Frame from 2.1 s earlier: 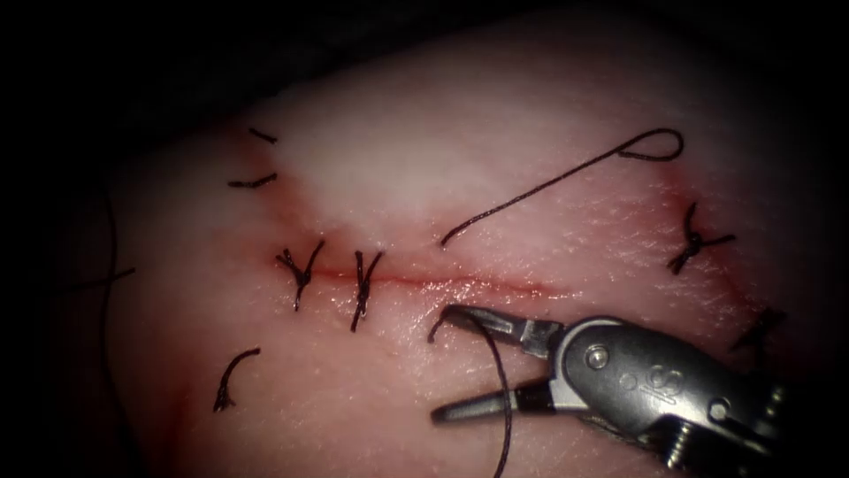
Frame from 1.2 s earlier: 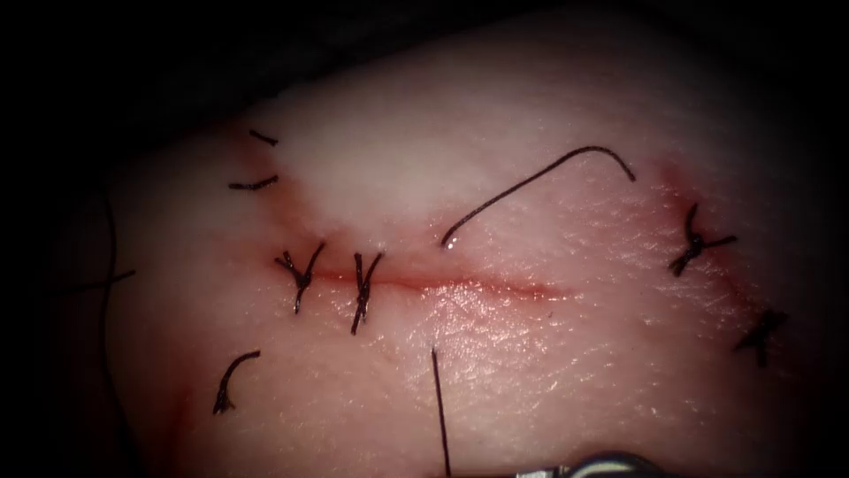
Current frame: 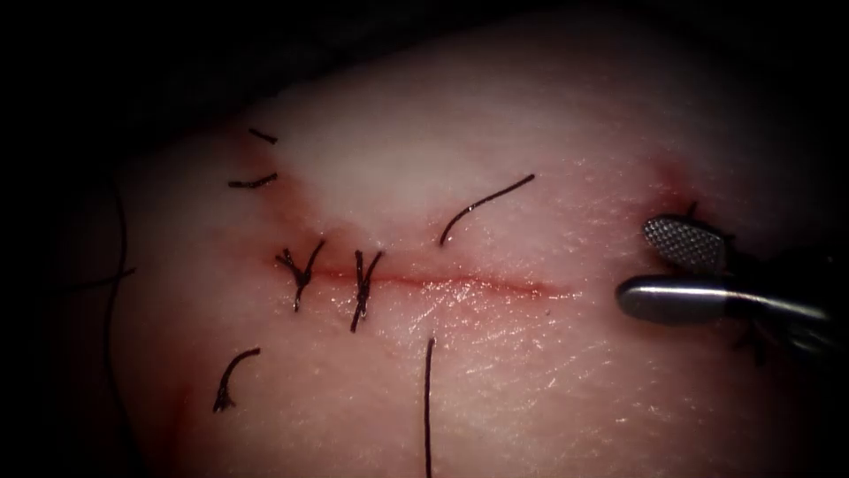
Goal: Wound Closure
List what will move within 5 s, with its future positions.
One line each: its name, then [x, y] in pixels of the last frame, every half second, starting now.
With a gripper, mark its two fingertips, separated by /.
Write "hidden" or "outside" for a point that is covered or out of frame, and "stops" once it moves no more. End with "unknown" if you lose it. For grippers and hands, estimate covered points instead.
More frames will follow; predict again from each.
black suture thread: [398, 319] [398, 319] [396, 316] [388, 307] [378, 309] [371, 308] [361, 305] stops
left gripper: outside outside outside outside outside outside outside outside outside [334, 405]/[332, 476] [388, 446]/[388, 476]
right gripper: [646, 227]/[617, 295] [563, 217]/[541, 174] [490, 194]/[471, 152] [451, 162]/[449, 157] [409, 173]/[406, 181] [417, 130]/[388, 182] [470, 106]/[430, 187] [533, 112]/[499, 198] [582, 118]/[554, 212] [622, 128]/[599, 229] [616, 153]/[592, 254]

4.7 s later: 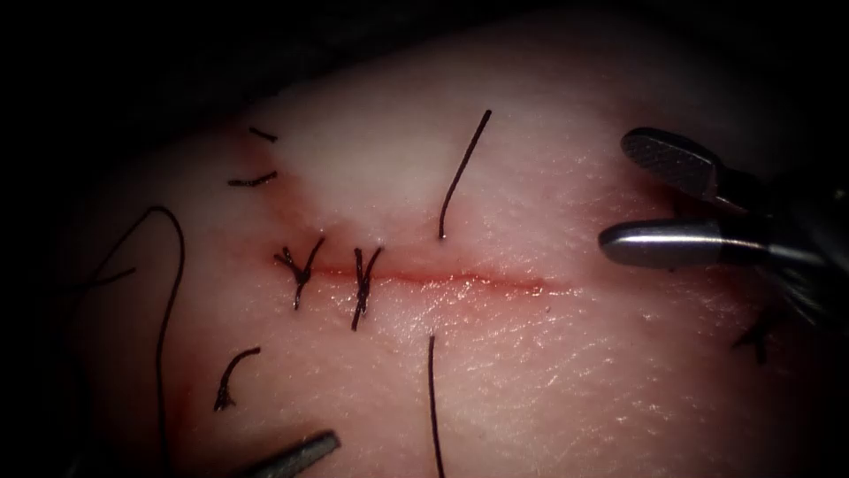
left gripper: [337, 438]/[334, 476] [422, 451]/[424, 476] [409, 433]/[411, 442] [470, 430]/[471, 443] [503, 424]/[501, 450] [426, 410]/[423, 476] [393, 412]/[412, 473] [512, 442]/[512, 455] [476, 427]/[475, 445] [441, 412]/[437, 435] [447, 390]/[444, 412]
right gripper: [622, 139]/[600, 242] [612, 162]/[588, 262] [596, 189]/[580, 236] [585, 212]/[575, 241] [577, 232]/[571, 245] [580, 236]/[575, 250] [577, 240]/[571, 254] [562, 242]/[556, 265] [474, 243]/[466, 304] [386, 244]/[376, 342] [365, 232]/[356, 322]

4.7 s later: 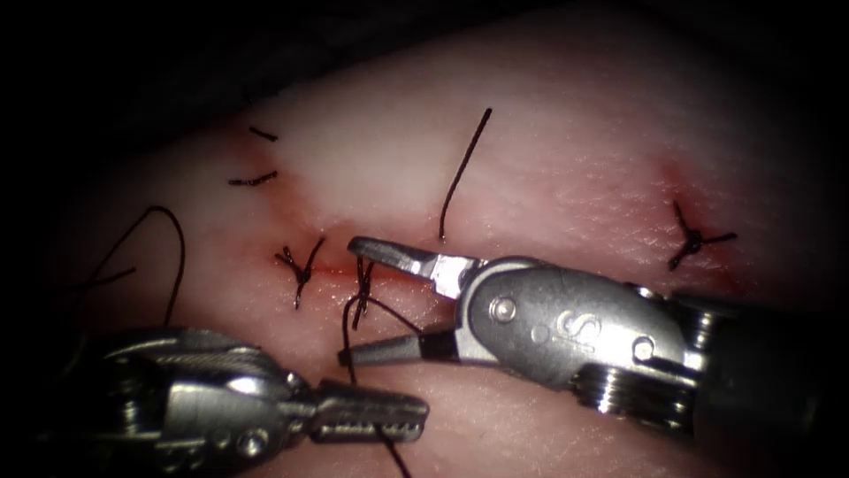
black suture thread: [345, 296] [358, 289] [370, 283] [377, 279] [374, 279] [371, 279] [334, 262] [299, 245] [301, 243] stops
left gripper: [427, 406]/[422, 432] [461, 379]/[459, 399] [494, 352]/[495, 366] [513, 350]/[515, 361] [508, 386]/[508, 398] [502, 422]/[501, 435] [334, 378]/[334, 396] [175, 318]/[175, 340] [216, 272]/[216, 296] [257, 226]/[257, 251] [296, 194]/[296, 218]
right gripper: [350, 244]/[340, 357] [375, 223]/[367, 298] [400, 202]/[394, 239] [414, 193]/[409, 206] [412, 199]/[406, 212] [409, 206]/[403, 219] [447, 235]/[432, 300] [473, 260]/[450, 370] [410, 244]/[395, 323] [347, 229]/[339, 276] [298, 212]/[295, 234]

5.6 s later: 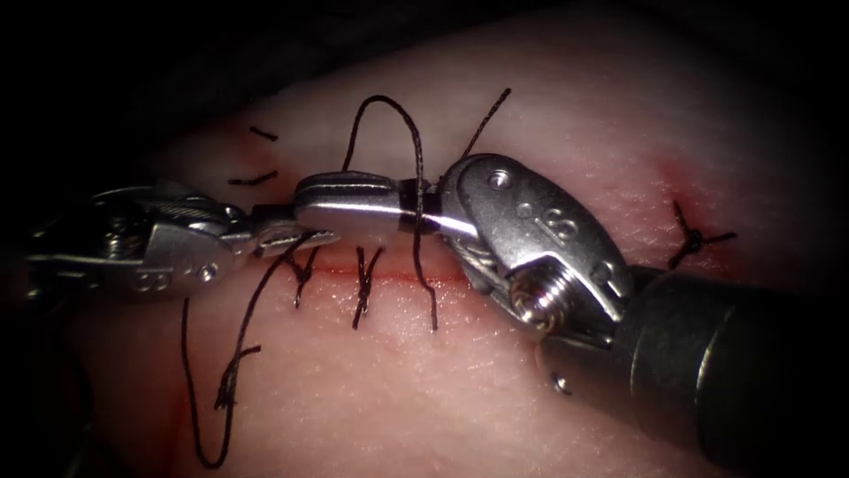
black suture thread: [310, 259] [324, 280] [325, 273] [326, 265] [327, 259] [328, 259] [322, 262] [325, 269] [325, 290] [333, 297] [353, 304]
left gripper: [338, 218]/[338, 236] [406, 299]/[403, 317] [388, 248]/[385, 270] [370, 197]/[367, 222] [372, 156]/[368, 183] [437, 153]/[431, 179] [431, 167]/[426, 189] [401, 207]/[397, 224] [395, 240]/[392, 257] [404, 245]/[402, 266] [447, 250]/[445, 270]
right gripper: [300, 186]/[296, 211] [267, 143]/[255, 207] [306, 179]/[297, 227] [344, 215]/[339, 246] [378, 247]/[375, 264] [377, 263]/[375, 279] [337, 268]/[336, 293] [356, 233]/[354, 267] [347, 228]/[350, 312] [393, 178]/[375, 267] [437, 173]/[410, 245]

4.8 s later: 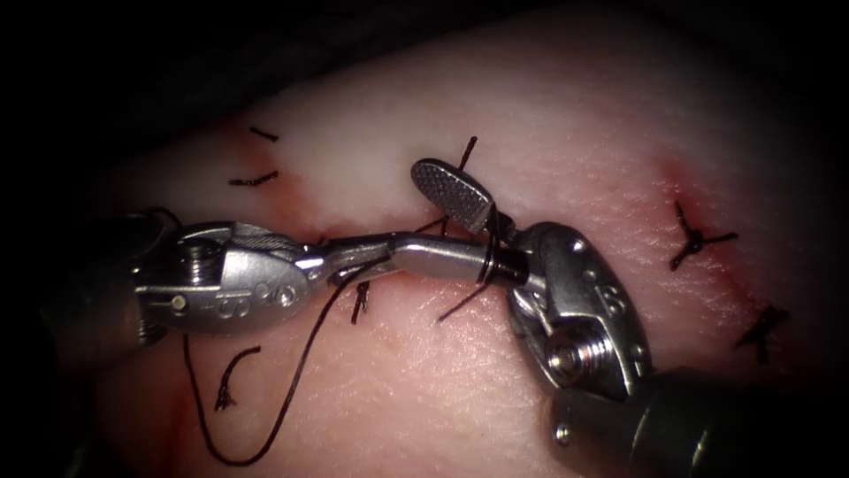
black suture thread: [345, 301] [365, 308] [354, 295] [348, 300] [332, 281] [305, 211] [316, 182] [316, 174] [324, 177] stops
left gripper: [430, 240]/[428, 260] [472, 266]/[471, 284] [479, 240]/[478, 259] [458, 242]/[456, 263] [405, 169]/[405, 190] [406, 40]/[405, 58] outside outside outside outside outside
right gripper: [414, 169]/[390, 248] [471, 179]/[439, 240] [466, 149]/[423, 190] [454, 149]/[447, 158] [426, 214]/[418, 227] [424, 252]/[414, 264] [421, 290]/[410, 304] [424, 303]/[411, 317] [428, 346]/[413, 359] [408, 363]/[394, 376] [399, 355]/[385, 366]

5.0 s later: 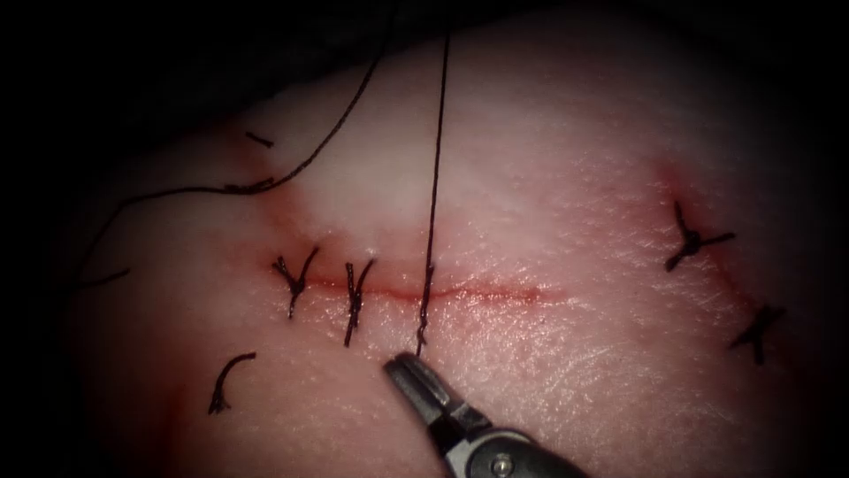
black suture thread: [324, 174] [318, 179] [310, 220] [299, 255] [295, 274] [295, 280] [304, 285] [325, 281] [344, 281] [364, 288] [375, 295]
left gripper: outside outside [361, 61]/[359, 78] [308, 210]/[301, 233] [285, 295]/[276, 323] [329, 320]/[320, 345] [349, 327]/[342, 349] [377, 264]/[370, 284] [395, 224]/[388, 242] [391, 223]/[386, 241] [383, 233]/[377, 251]
right gripper: [399, 355]/[385, 366] [405, 370]/[390, 382] [424, 373]/[352, 466] [456, 337]/[429, 376] [366, 276]/[361, 293] [263, 248]/[259, 266] [291, 183]/[287, 207] [340, 240]/[342, 259] [380, 304]/[389, 321] [408, 357]/[451, 389] [426, 374]/[483, 411]

